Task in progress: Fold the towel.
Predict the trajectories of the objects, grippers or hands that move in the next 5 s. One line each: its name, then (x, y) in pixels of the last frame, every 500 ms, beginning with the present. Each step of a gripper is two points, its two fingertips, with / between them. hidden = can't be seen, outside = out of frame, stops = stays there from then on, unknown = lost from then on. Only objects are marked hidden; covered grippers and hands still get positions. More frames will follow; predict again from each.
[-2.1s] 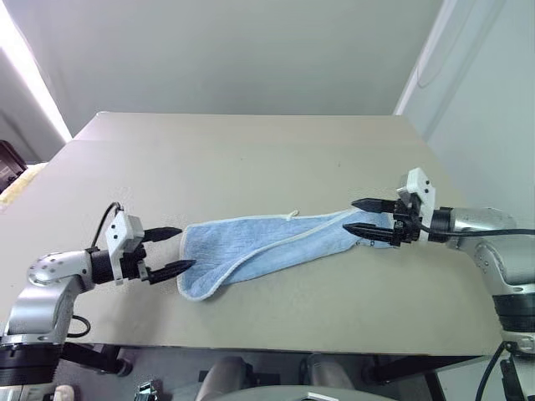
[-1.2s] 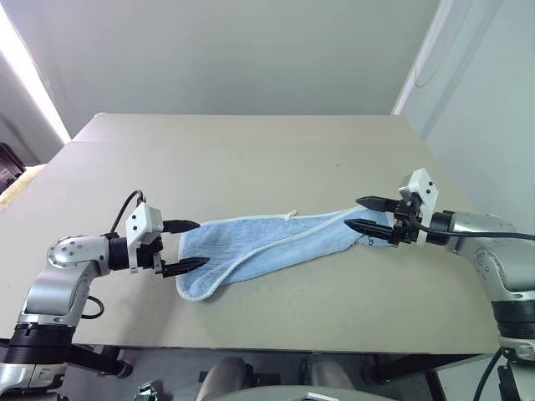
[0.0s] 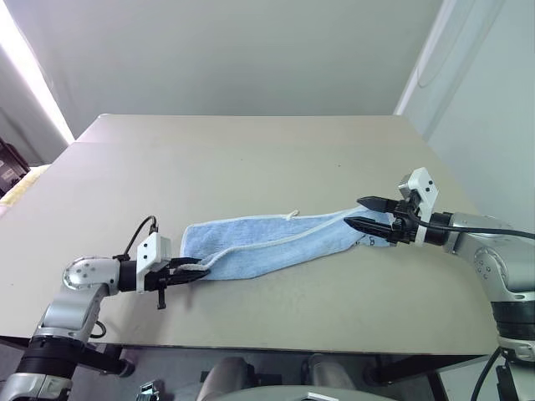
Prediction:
light blue towel: (278, 241) (278, 241) (279, 241) (280, 238) (282, 199) (266, 169) (254, 220) (247, 248) (245, 256) stops
left gripper: (203, 262)/(210, 272) (200, 266)/(204, 270) (207, 261)/(211, 263) (210, 250)/(215, 253) (192, 188)/(195, 191) (159, 147)/(160, 150) (143, 211)/(145, 214) (134, 241)/(136, 244) (138, 244)/(140, 247) (149, 230)/(155, 234) (147, 209)/(167, 223)
right gripper: (356, 200)/(343, 220) (367, 202)/(350, 217) (371, 198)/(356, 209) (370, 205)/(364, 209) (380, 160)/(377, 162) (385, 133)/(383, 137) (376, 202)/(372, 207) (377, 240)/(372, 246) (368, 247)/(364, 252) (355, 225)/(351, 229) (366, 218)/(357, 222)

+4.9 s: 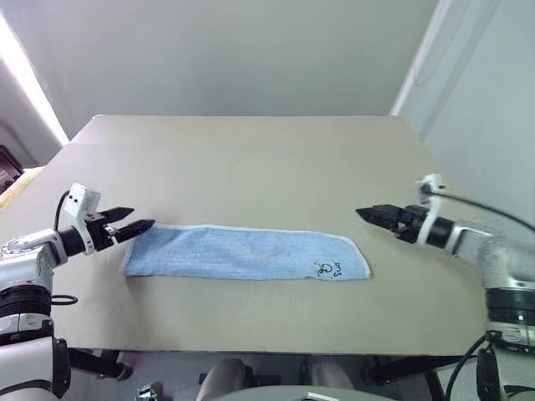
light blue towel: (244, 254) (244, 254) (243, 254) (242, 255) (256, 253) (271, 252) (274, 251) (271, 254) (268, 254) stops
left gripper: (135, 210)/(155, 221) (196, 204)/(211, 230) (222, 220)/(234, 248) (221, 222)/(234, 249) (218, 220)/(231, 245) (214, 218)/(228, 241) (211, 219)/(226, 241) (211, 221)/(225, 245) (193, 221)/(209, 236) (190, 230)/(206, 243) (188, 252)/(205, 260)
right gripper: (366, 209)/(355, 211) (364, 256)/(365, 268) (358, 266)/(362, 284) (331, 249)/(342, 272) (320, 245)/(328, 260) (309, 241)/(314, 248) (286, 238)/(291, 240) (267, 261)/(273, 260) (272, 234)/(284, 218) (262, 243)/(275, 224) (267, 224)/(281, 207)

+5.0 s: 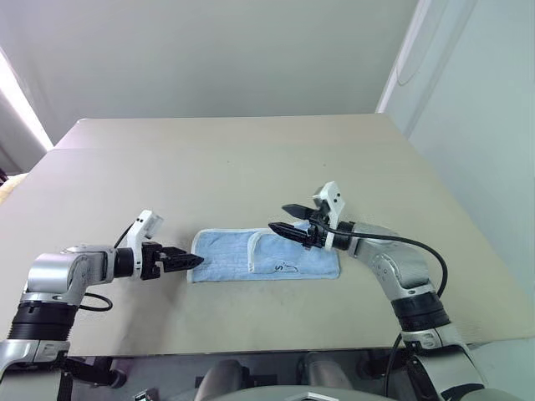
light blue towel: (264, 254) (266, 254) (261, 254) (250, 247) (247, 241) (258, 247) (257, 248) (255, 248) (257, 248) (262, 249) (262, 251)
left gripper: (188, 252)/(205, 260) (212, 258)/(225, 258) (209, 257)/(213, 257) (215, 241)/(220, 240) (232, 226)/(236, 226) (266, 238)/(270, 238) (269, 241)/(278, 241) (258, 224)/(267, 224) (250, 206)/(263, 227) (268, 211)/(282, 236) (275, 216)/(288, 244)
right gripper: (267, 224)/(281, 207) (274, 225)/(289, 210) (280, 224)/(297, 211) (291, 226)/(307, 213) (300, 227)/(315, 215) (309, 227)/(325, 217) (312, 226)/(328, 217) (314, 216)/(330, 206) (295, 210)/(310, 197) stops

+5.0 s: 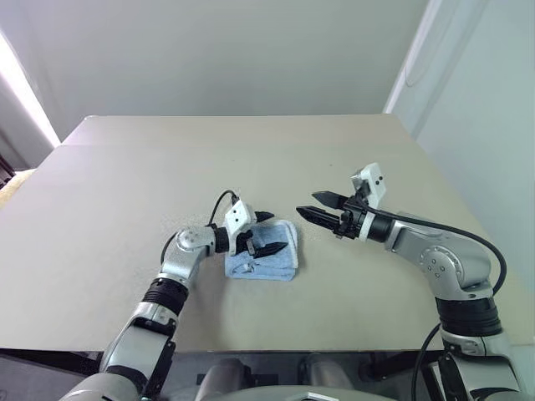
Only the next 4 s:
light blue towel: (262, 251) (255, 250) (257, 249) (255, 248) (269, 242) (306, 228) (343, 214) (341, 217) (343, 219)
left gripper: (275, 216)/(288, 244) (225, 213)/(230, 242) (208, 236)/(213, 268) (208, 234)/(214, 266) (208, 232)/(215, 263) (210, 229)/(217, 260) stops
right gripper: (296, 208)/(312, 194) (288, 221)/(299, 200) (256, 283)/(258, 244) (255, 271)/(255, 252) (269, 258)/(269, 250) (306, 244)/(307, 236) (343, 230)/(346, 222) (328, 217)/(340, 208) (314, 198)/(337, 187)

